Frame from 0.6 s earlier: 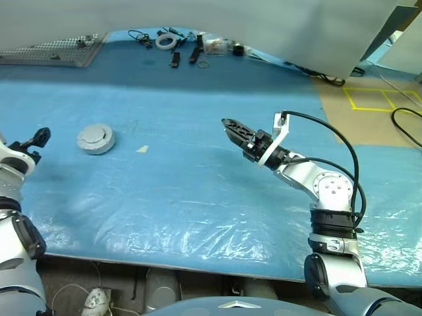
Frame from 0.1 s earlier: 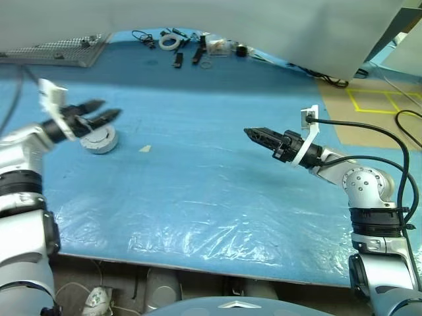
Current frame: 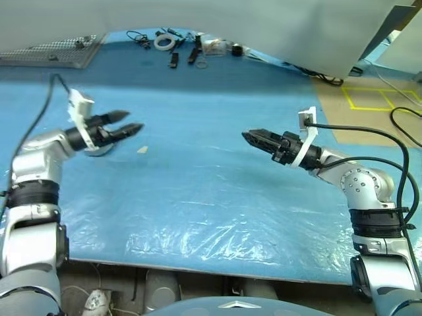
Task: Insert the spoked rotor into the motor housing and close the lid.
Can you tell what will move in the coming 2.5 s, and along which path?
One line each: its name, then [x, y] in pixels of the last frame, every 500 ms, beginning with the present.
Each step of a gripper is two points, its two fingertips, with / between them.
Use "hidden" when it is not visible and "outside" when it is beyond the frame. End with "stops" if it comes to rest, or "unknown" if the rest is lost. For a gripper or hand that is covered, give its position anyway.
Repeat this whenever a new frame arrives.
left gripper: [144, 125]/[130, 113] [162, 143]/[150, 127] [181, 161]/[170, 141] [192, 172]/[182, 150] stops
right gripper: [241, 134]/[249, 131] [237, 146]/[246, 140] [233, 158]/[242, 149] [230, 165]/[241, 154] [229, 163]/[240, 151] [228, 162]/[239, 150]

